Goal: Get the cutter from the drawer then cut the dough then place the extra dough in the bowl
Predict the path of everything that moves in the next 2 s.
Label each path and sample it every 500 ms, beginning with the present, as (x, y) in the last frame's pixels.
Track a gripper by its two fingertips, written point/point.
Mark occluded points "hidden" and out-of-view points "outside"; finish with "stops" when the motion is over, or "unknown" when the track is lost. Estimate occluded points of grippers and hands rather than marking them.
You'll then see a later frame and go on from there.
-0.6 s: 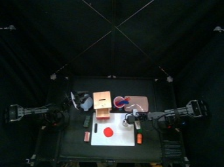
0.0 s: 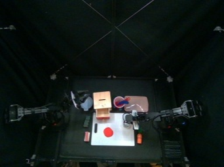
left gripper: (88, 91)/(89, 95) (87, 90)/(89, 94) (91, 86)/(93, 89) (98, 83)/(98, 88) (105, 80)/(104, 86)
right gripper: (125, 123)/(125, 116) (125, 124)/(125, 116) (116, 124)/(116, 116) (109, 125)/(109, 118) (101, 125)/(101, 119)

